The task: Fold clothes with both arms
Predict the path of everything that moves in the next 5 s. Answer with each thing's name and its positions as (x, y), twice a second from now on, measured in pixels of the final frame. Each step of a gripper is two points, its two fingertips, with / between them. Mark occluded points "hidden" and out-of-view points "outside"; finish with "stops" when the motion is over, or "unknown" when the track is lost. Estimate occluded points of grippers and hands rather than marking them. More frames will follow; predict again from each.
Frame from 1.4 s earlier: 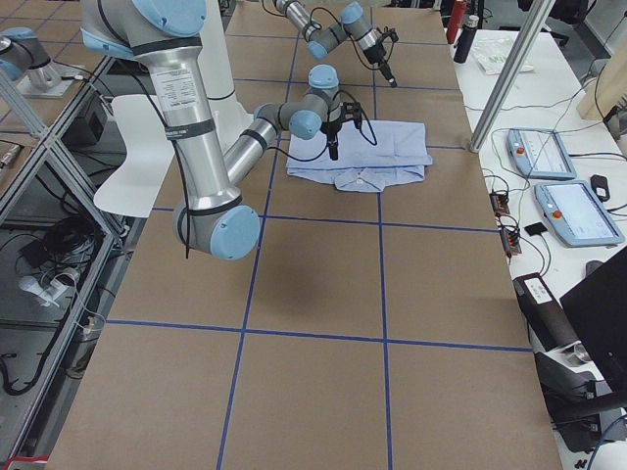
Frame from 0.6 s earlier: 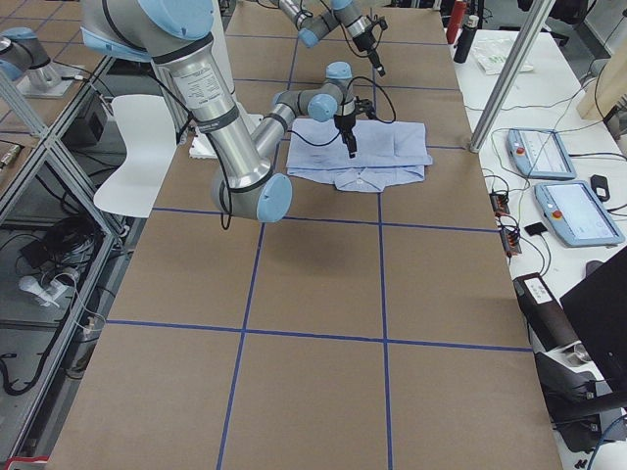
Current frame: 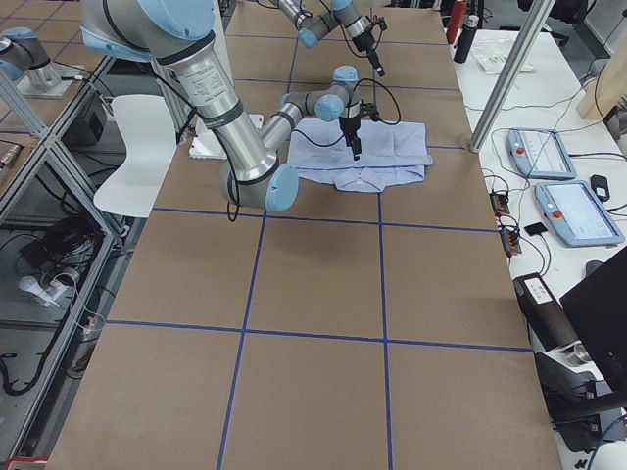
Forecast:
robot's left gripper: (381, 72)/(383, 77) (381, 73)/(382, 78) (380, 74)/(382, 79) (380, 74)/(382, 79) (379, 75)/(381, 80) (377, 77)/(379, 82) (377, 78)/(379, 82) (376, 78)/(378, 82) (375, 78)/(377, 82) (371, 79)/(373, 83) (350, 93)/(354, 95)
robot's right gripper: (349, 147)/(356, 160) (350, 154)/(357, 166) (352, 156)/(359, 168) (353, 157)/(360, 169) (353, 158)/(360, 170) (352, 160)/(359, 173) (356, 167)/(363, 179) (358, 176)/(365, 189) (358, 176)/(364, 191) (350, 159)/(355, 176) (337, 157)/(340, 175)

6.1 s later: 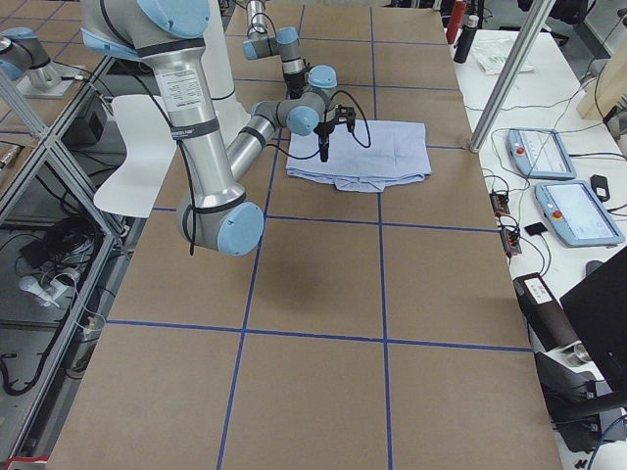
robot's left gripper: (299, 115)/(307, 119) (296, 117)/(303, 121) (293, 120)/(299, 124) (292, 121)/(298, 125) (293, 122)/(298, 126) (294, 123)/(297, 125) (296, 124)/(296, 124) stops
robot's right gripper: (324, 142)/(324, 161) (324, 141)/(324, 160) (324, 141)/(324, 160) (324, 142)/(324, 161) (324, 142)/(324, 161) (324, 143)/(325, 162) (324, 143)/(324, 163) (320, 143)/(316, 162) (307, 146)/(299, 163) (297, 152)/(288, 168) (293, 158)/(284, 173)

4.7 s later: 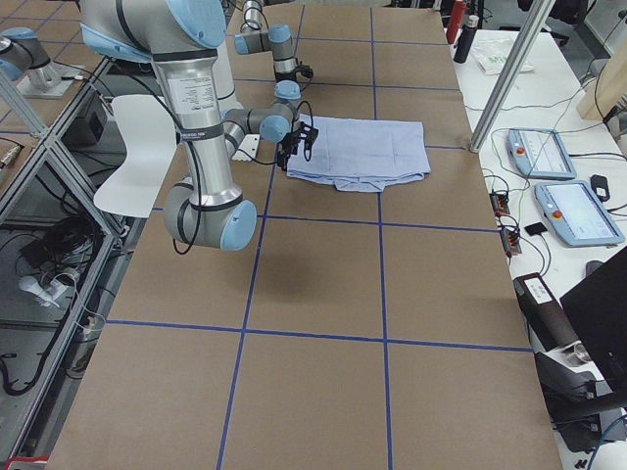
robot's right gripper: (294, 155)/(285, 171) (293, 160)/(284, 174) (292, 162)/(284, 176) (292, 164)/(285, 175) stops

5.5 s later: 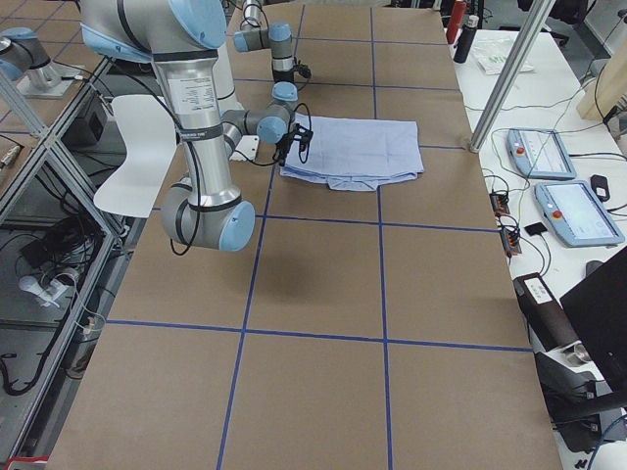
light blue shirt: (353, 152) (346, 153) (340, 154) (349, 154) (356, 154) (360, 153) (368, 152) (376, 152) stops
robot's left gripper: (288, 118)/(288, 118) (277, 116)/(277, 117) (282, 111)/(282, 111) (321, 98)/(321, 98) (351, 107)/(351, 107) (359, 106)/(359, 106) (373, 110)/(373, 110) (384, 103)/(384, 104) (389, 106)/(389, 106) (394, 114)/(394, 114) (393, 116)/(394, 116)
robot's right gripper: (282, 166)/(282, 166) (267, 164)/(267, 164) (285, 157)/(285, 157) (313, 151)/(313, 151) (339, 151)/(339, 151) (361, 151)/(361, 152) (377, 146)/(377, 146) (385, 144)/(385, 144) (393, 143)/(393, 144) (396, 150)/(396, 150) (397, 153)/(397, 154)

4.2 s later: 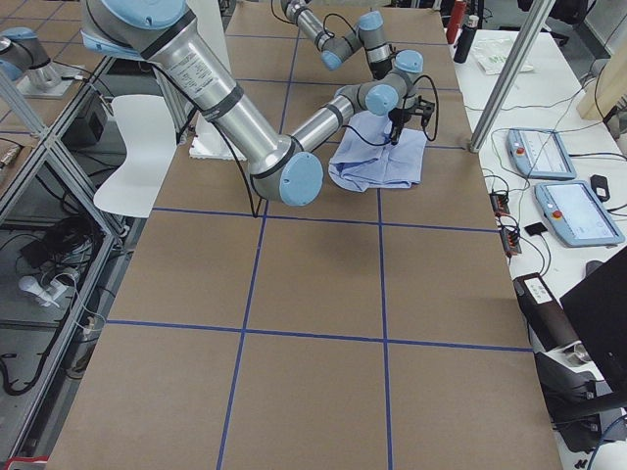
robot's left gripper: (392, 110)/(392, 110) (394, 115)/(394, 115) (393, 116)/(393, 116) (394, 114)/(396, 115) (400, 108)/(402, 109) (401, 100)/(407, 101) (397, 92)/(408, 95) stops
robot's right gripper: (394, 145)/(394, 145) (396, 152)/(396, 152) (397, 154)/(397, 154) (402, 147)/(399, 155) (407, 132)/(401, 151) (401, 137)/(398, 156) (387, 149)/(387, 169) (388, 159)/(390, 178) (384, 163)/(386, 178) (381, 166)/(382, 178) (381, 172)/(382, 176)

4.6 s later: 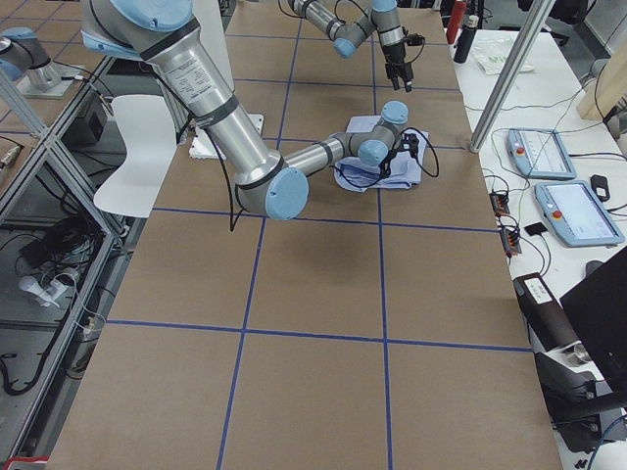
robot's left gripper: (397, 91)/(408, 93) (397, 91)/(408, 92) (397, 90)/(408, 92) (397, 90)/(408, 92) (397, 90)/(408, 91) (397, 90)/(408, 91) (391, 82)/(401, 84) (386, 60)/(389, 64) (382, 32)/(381, 41) (384, 5)/(380, 18) (376, 6)/(373, 18)
robot's right gripper: (381, 166)/(382, 178) (382, 173)/(382, 175) (383, 172)/(383, 174) (393, 166)/(393, 167) (402, 172)/(402, 173) (402, 172)/(403, 178) (404, 161)/(407, 179) (401, 178)/(405, 199) (398, 220)/(406, 242) (388, 262)/(399, 288) (371, 285)/(380, 315)

